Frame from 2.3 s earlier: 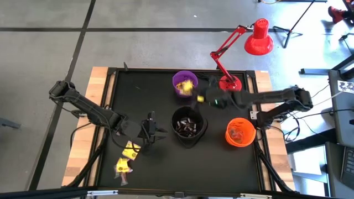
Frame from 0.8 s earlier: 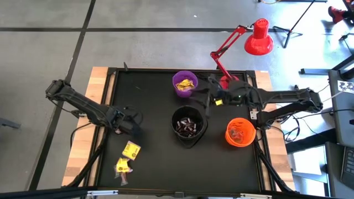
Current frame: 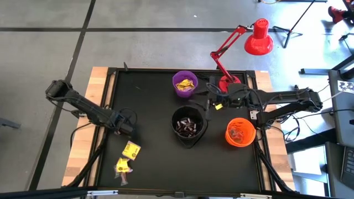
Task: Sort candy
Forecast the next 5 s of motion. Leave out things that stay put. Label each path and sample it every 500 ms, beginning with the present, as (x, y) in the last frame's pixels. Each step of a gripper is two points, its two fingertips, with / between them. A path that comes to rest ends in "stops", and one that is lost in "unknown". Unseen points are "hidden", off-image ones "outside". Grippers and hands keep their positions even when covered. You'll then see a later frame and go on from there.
left gripper: (132, 129)/(128, 135) (134, 130)/(131, 135) (135, 131)/(132, 135) (134, 131)/(131, 135) (134, 131)/(132, 135) (140, 129)/(138, 133) (139, 128)/(137, 132) (137, 127)/(135, 130) (141, 126)/(140, 128) (161, 126)/(161, 128) (169, 130)/(168, 132)
right gripper: (192, 93)/(188, 100) (188, 94)/(185, 102) (185, 98)/(183, 107) (184, 107)/(183, 115) (183, 113)/(183, 122) (182, 114)/(182, 122) (181, 114)/(182, 122) (181, 115)/(181, 123) (180, 115)/(181, 123) (178, 119)/(180, 127) (172, 126)/(173, 135)

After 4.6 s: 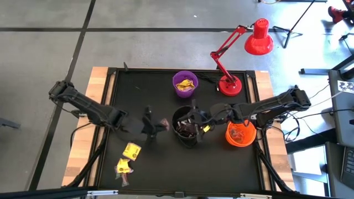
red candy in clear wrapper: (165, 124) (169, 129) (170, 130) (179, 126) (206, 123) (236, 120) (236, 130) hidden hidden hidden hidden
yellow candy packet: (132, 150) (132, 150) (132, 150) (132, 150) (132, 150) (132, 150) (132, 150) (132, 150) (132, 150) (134, 147) (145, 138)
left gripper: (166, 126)/(165, 128) (169, 131)/(169, 133) (170, 130)/(170, 133) (170, 126)/(169, 132) (169, 121)/(168, 130) (169, 120)/(169, 129) (169, 121)/(168, 129) (150, 137)/(146, 144) (136, 148)/(132, 152) (135, 146)/(133, 149) (146, 137)/(144, 139)
right gripper: (177, 119)/(179, 128) (170, 128)/(172, 137) (170, 129)/(171, 132) (179, 125)/(180, 128) (207, 122)/(207, 124) (237, 119)/(236, 121) (235, 120)/(232, 128) (228, 120)/(226, 129) (224, 120)/(223, 129) (225, 118)/(223, 127) (227, 114)/(225, 124)

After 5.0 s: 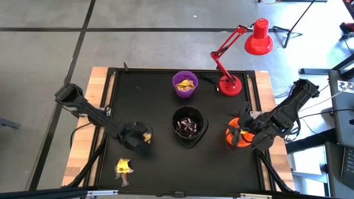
yellow candy packet: (145, 138) (165, 137) (176, 138) (175, 138) (175, 136) (180, 120) (184, 101) (185, 85) stops
left gripper: (146, 137)/(144, 139) (165, 135)/(164, 137) (175, 135)/(175, 137) (175, 135)/(175, 137) (175, 134)/(175, 136) (175, 130)/(175, 135) (175, 127)/(175, 134) (173, 129)/(173, 136) (167, 135)/(167, 141) (163, 136)/(163, 142) (160, 136)/(160, 142)
right gripper: (227, 114)/(225, 124) (220, 124)/(217, 133) (195, 123)/(193, 133) (185, 128)/(184, 134) (177, 129)/(177, 132) (182, 117)/(182, 119) (187, 99)/(186, 102) (188, 87)/(186, 91) (185, 94)/(182, 102) (188, 96)/(185, 104) (190, 98)/(188, 105)

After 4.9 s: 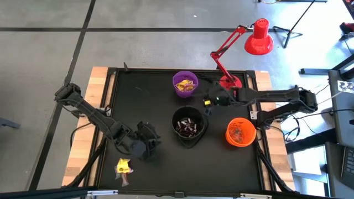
black bucket: (188, 124) (186, 128) (181, 137) stops
left gripper: (160, 137)/(160, 143) (160, 135)/(160, 141) (160, 134)/(160, 140) (161, 132)/(161, 138) (163, 130)/(163, 137) (163, 128)/(162, 134) (162, 125)/(161, 132) (162, 126)/(161, 132) (160, 128)/(159, 134) (145, 144)/(141, 149) (132, 158)/(126, 163)
right gripper: (191, 96)/(189, 104) (188, 107)/(187, 112) (186, 114)/(186, 119) (183, 107)/(184, 112) (182, 109)/(183, 114) (184, 108)/(185, 114) (187, 104)/(187, 110) (194, 93)/(193, 100) (209, 86)/(207, 93) (210, 88)/(207, 95) (210, 90)/(208, 97)

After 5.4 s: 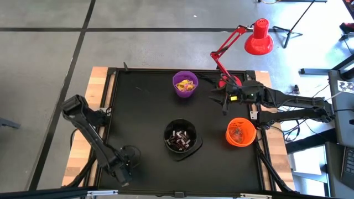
yellow candy packet: hidden hidden hidden (152, 132) (178, 108) (185, 89) (183, 76) (182, 75) (181, 77) (180, 80) (183, 83)
left gripper: (127, 163)/(121, 167) (125, 164)/(123, 165) (127, 157)/(124, 159) (152, 131)/(151, 133) (177, 107)/(177, 109) (184, 89)/(184, 91) (184, 77)/(184, 79) (183, 77)/(183, 79) (182, 78)/(182, 80) (181, 80)/(181, 82) (181, 81)/(181, 85)
right gripper: (210, 90)/(208, 98) (210, 91)/(208, 98) (210, 91)/(208, 98) (210, 90)/(208, 97) (209, 90)/(208, 97) (209, 90)/(208, 97) (209, 90)/(208, 97) (209, 90)/(207, 97) (205, 91)/(204, 98) stops

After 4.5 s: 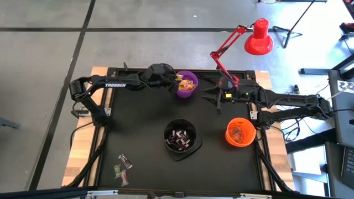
yellow candy packet: (180, 80) (183, 83) (186, 85) stops
dark brown wrapped candy: (126, 162) (126, 162) (126, 162) hidden hidden hidden hidden hidden hidden (162, 129) (171, 131)
left gripper: (181, 80)/(181, 82) (181, 81)/(181, 85) (177, 88)/(176, 95) (156, 121)/(152, 127) (135, 154)/(128, 159) (129, 161)/(123, 165) (128, 160)/(125, 163) (133, 156)/(131, 157) (147, 141)/(146, 143) (157, 128)/(158, 131) (153, 129)/(154, 133)
right gripper: (203, 90)/(201, 97) (203, 91)/(201, 98) (203, 92)/(201, 99) (203, 95)/(201, 101) (202, 97)/(201, 104) stops

